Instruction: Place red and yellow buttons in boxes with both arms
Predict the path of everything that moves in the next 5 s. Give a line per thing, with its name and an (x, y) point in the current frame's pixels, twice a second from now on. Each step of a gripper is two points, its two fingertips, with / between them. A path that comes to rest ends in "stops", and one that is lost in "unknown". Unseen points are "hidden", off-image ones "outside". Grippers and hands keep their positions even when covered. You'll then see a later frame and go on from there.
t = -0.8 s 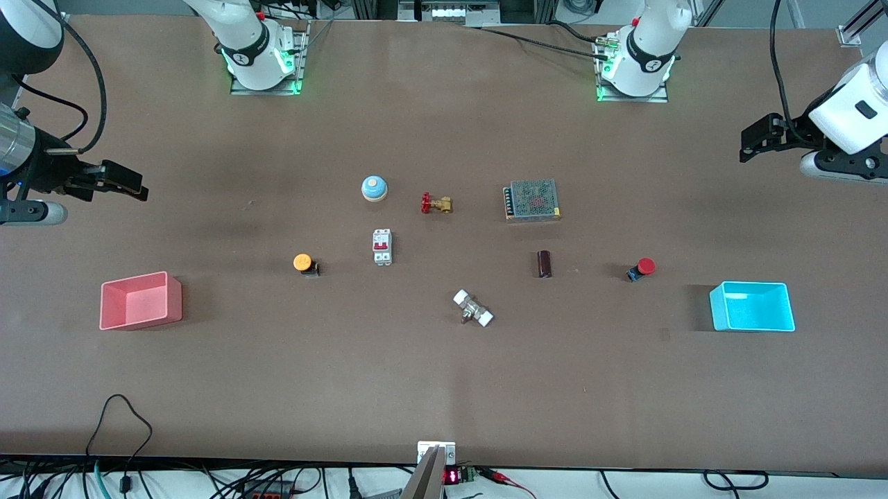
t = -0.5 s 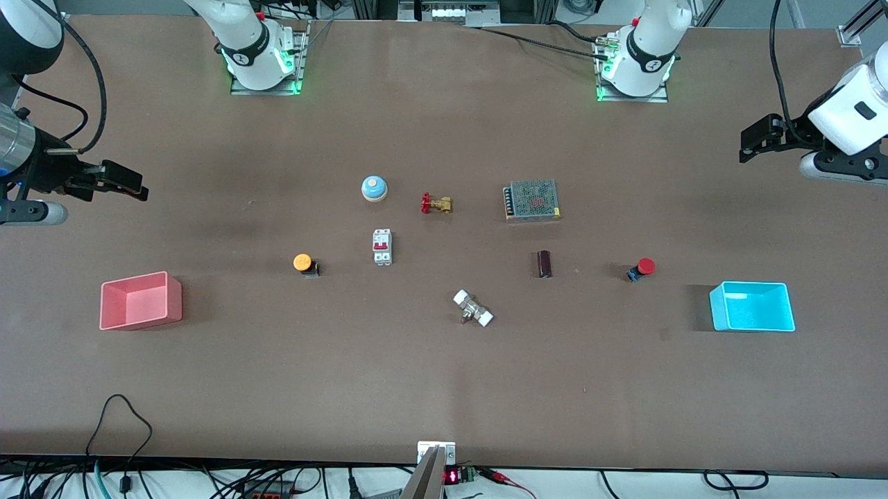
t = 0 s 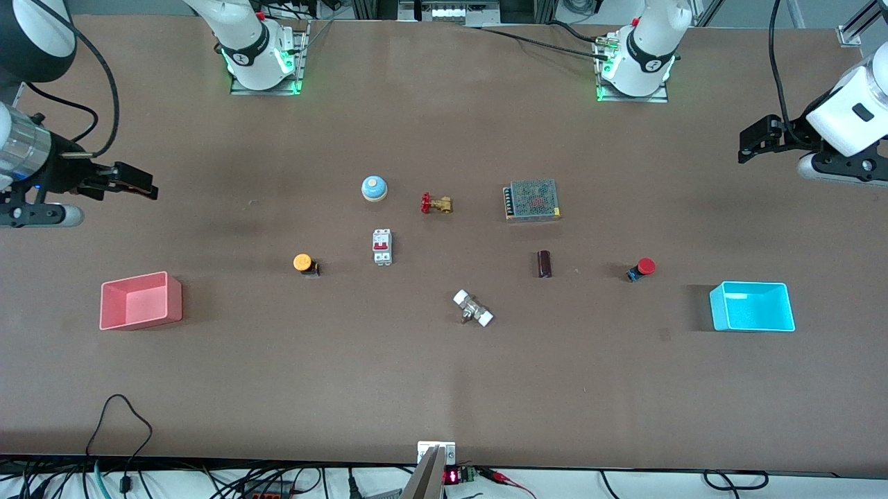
yellow push button: (305, 265) (305, 265) (305, 265) (305, 265) (305, 265) (305, 265) (305, 265) (305, 265) (293, 264) (225, 259) (170, 264)
robot's left gripper: (742, 158)/(798, 165) (700, 173)/(750, 188) (661, 215)/(695, 246) (641, 243)/(668, 273) (632, 254)/(654, 285) (632, 260)/(646, 280) (638, 266)/(646, 277) (695, 264)/(708, 275) (753, 277)/(769, 280) (755, 288)/(769, 289) (745, 302)/(759, 304)
robot's right gripper: (104, 195)/(154, 195) (157, 210)/(203, 208) (232, 236)/(274, 235) (269, 257)/(307, 255) (275, 265)/(312, 264) (281, 265)/(318, 264) (285, 265)/(322, 263) (293, 266)/(320, 264) (299, 268)/(313, 267) (237, 269)/(253, 267) (148, 262)/(165, 258)

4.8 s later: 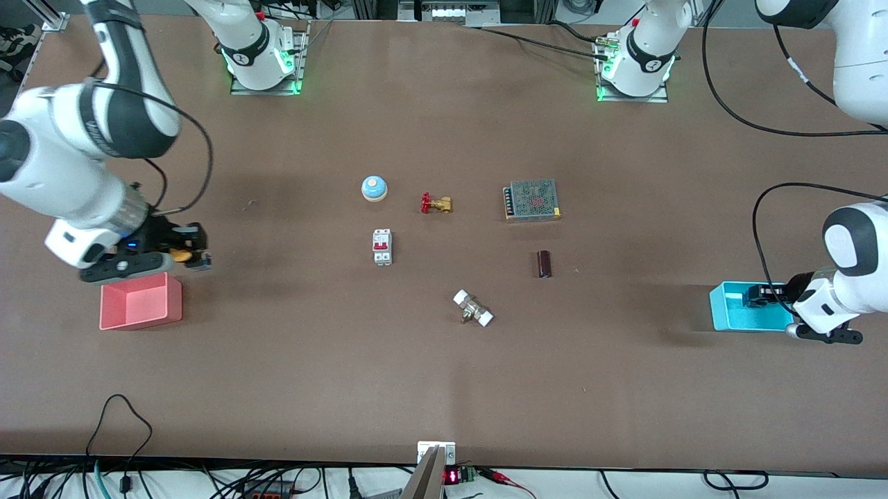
yellow push button: (186, 256) (150, 274) (113, 292) (124, 297) (135, 302) (143, 304) stops
robot's left gripper: (750, 297)/(764, 298) (740, 306)/(754, 307) (740, 307)/(774, 310) (754, 290)/(793, 294) (772, 251)/(817, 257) (751, 202)/(808, 210) (731, 157)/(789, 164) (742, 174)/(798, 180) (733, 173)/(789, 180) stops
robot's right gripper: (182, 259)/(200, 255) (125, 273)/(141, 268) (112, 295)/(128, 290) (127, 304)/(142, 300) (134, 307)/(149, 302) (129, 308)/(154, 300) (115, 307)/(152, 295) (95, 259)/(141, 248) (102, 206)/(153, 203) stops

